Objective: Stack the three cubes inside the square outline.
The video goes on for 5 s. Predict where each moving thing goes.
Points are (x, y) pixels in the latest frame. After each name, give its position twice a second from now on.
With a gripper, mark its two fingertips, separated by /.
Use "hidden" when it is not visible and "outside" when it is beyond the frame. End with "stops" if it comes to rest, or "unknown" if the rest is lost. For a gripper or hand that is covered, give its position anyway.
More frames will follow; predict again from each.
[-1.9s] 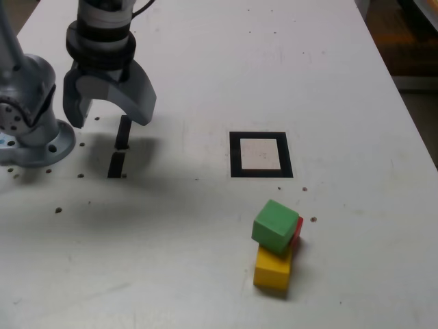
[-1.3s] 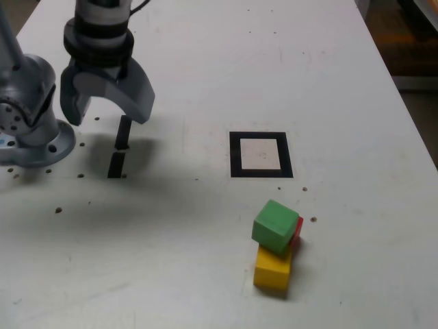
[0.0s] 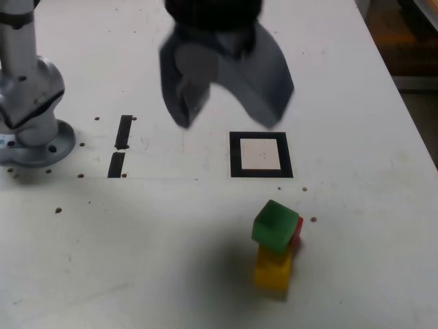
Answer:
green cube: (275, 227) (275, 227) (275, 227) (275, 227) (267, 225) (244, 192) (203, 167) (166, 168) (166, 173) stops
gripper: (280, 142)/(201, 116) (286, 197)/(216, 159) (295, 232)/(229, 190) (296, 253)/(237, 212) (274, 237)/(243, 216) (259, 225)/(238, 211) (232, 168)/(210, 159) (160, 174)/(141, 164) (193, 190)/(142, 165) (207, 160)/(147, 134) (294, 187)/(227, 163)

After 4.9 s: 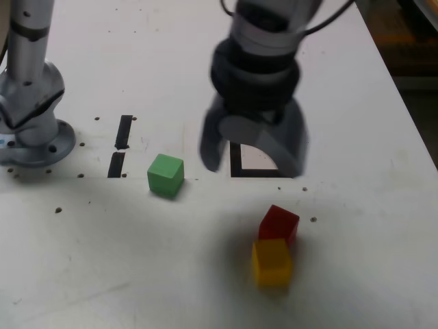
red cube: (279, 228) (279, 228) (278, 220) (272, 185) (265, 149) (260, 121) (259, 129) (260, 142) (262, 147) (264, 149) hidden
gripper: (288, 181)/(220, 158) (302, 214)/(237, 187) (298, 240)/(246, 214) (285, 235)/(254, 220) (274, 206)/(257, 198) (261, 114)/(244, 109) (264, 133)/(248, 128) (259, 145)/(243, 141) (291, 155)/(244, 142) (305, 119)/(240, 110) (309, 217)/(236, 217)

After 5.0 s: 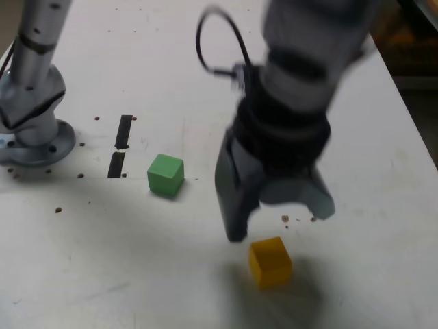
yellow cube: (270, 262) (269, 264) (268, 266) (266, 269) (256, 154) (250, 100) (257, 113) (263, 124) (265, 128) (267, 130) (268, 131)
gripper: (309, 217)/(236, 217) (296, 253)/(233, 259) (266, 259)/(236, 262) (263, 263)/(243, 265) (257, 159)/(236, 157) (255, 103)/(235, 100) (260, 119)/(242, 115) (268, 128)/(247, 123) (277, 133)/(249, 127) (305, 135)/(247, 122) (270, 107)/(205, 84)

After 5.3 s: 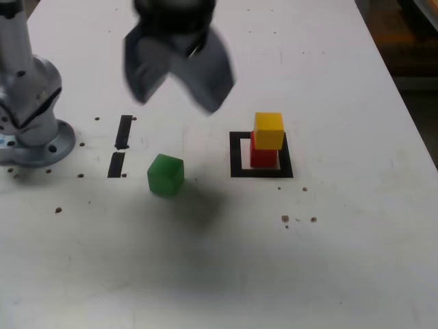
green cube: (166, 175) (166, 175) (166, 175) (164, 174) (194, 137) (231, 91) (256, 71) (261, 92) (267, 107) (270, 113) (271, 113)
gripper: (218, 127)/(155, 94) (201, 187)/(146, 154) (188, 201)/(144, 172) (163, 186)/(149, 178) (144, 145)/(138, 142) (200, 83)/(197, 83) (237, 86)/(234, 86) (249, 107)/(246, 107) (266, 120)/(252, 116) (304, 137)/(249, 120) (307, 113)/(241, 97)

